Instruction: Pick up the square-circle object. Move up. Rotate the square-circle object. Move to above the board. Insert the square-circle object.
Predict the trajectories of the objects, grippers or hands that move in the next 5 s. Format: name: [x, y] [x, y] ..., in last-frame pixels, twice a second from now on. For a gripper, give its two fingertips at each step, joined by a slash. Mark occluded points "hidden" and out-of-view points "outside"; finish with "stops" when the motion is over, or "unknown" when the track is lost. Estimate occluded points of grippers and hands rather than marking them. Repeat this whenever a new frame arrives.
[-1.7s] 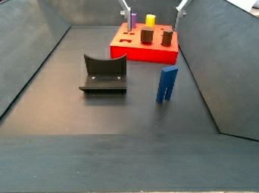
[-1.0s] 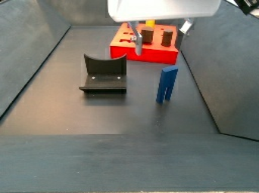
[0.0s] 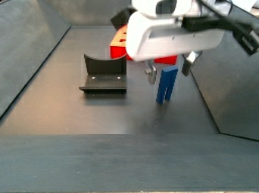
blue two-legged square-circle peg: [167, 83] [167, 84] [167, 84] [167, 84] [167, 63] [167, 42] [167, 23] [168, 13] [169, 4] [170, 0] [172, 0]
gripper: [154, 82]/[182, 75] [154, 90]/[181, 82] [162, 87]/[174, 84] [162, 88]/[174, 84] [163, 79]/[176, 76] [162, 58]/[175, 55] [160, 23]/[174, 21] outside outside stops

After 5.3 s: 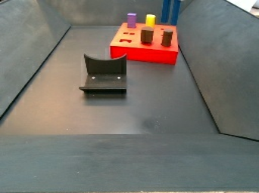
blue two-legged square-circle peg: [172, 0] [172, 0] [172, 0] [172, 0] [172, 0] [172, 0] [172, 0] [171, 0] [169, 18] [166, 39] [162, 56]
gripper: outside outside outside outside outside outside outside outside [176, 18]/[161, 18] [172, 41]/[158, 41] [168, 57]/[155, 57]

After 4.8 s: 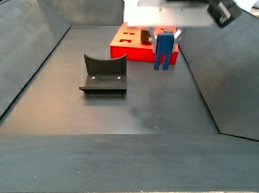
blue two-legged square-circle peg: [163, 50] [161, 65] stops
gripper: [170, 51]/[156, 51] [175, 63]/[146, 63] [178, 48]/[148, 48] [180, 39]/[150, 41] [176, 37]/[153, 44] [172, 36]/[157, 46] [167, 35]/[163, 48] [162, 34]/[169, 48] [157, 35]/[174, 48] [153, 36]/[178, 46] [150, 37]/[181, 44]

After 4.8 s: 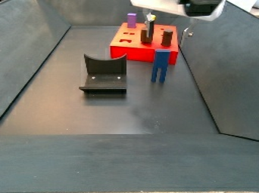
blue two-legged square-circle peg: [161, 65] [161, 65] [161, 65] [161, 65] [163, 65] [163, 47] [166, 31] [168, 16] [170, 0] hidden hidden
gripper: [151, 37]/[180, 45] [150, 39]/[181, 43] [149, 40]/[181, 41] [149, 52]/[179, 52] [155, 63]/[168, 63] [156, 45]/[170, 47] [159, 23]/[175, 25] outside outside outside outside

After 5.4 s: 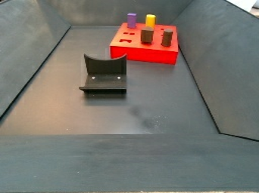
blue two-legged square-circle peg: hidden hidden [172, 0] [172, 6] [171, 10] [170, 12] [170, 12] [170, 14] [170, 15] [170, 16] [168, 17]
wide brown peg: [147, 35] [147, 35] [147, 35] [147, 35] [147, 35] [147, 35] [147, 35] [147, 35] [147, 35] [150, 36] [152, 37]
brown hexagonal peg: [167, 37] [167, 37] [167, 37] [167, 37] [167, 37] [167, 37] [167, 37] [167, 37] [167, 37] [170, 38] [173, 38]
gripper: outside outside outside [166, 4]/[176, 5] [166, 7]/[176, 8] [164, 10]/[174, 10] [164, 9]/[173, 10] [167, 13]/[177, 14] [163, 13]/[173, 14] [165, 14]/[175, 15] [163, 14]/[172, 15]

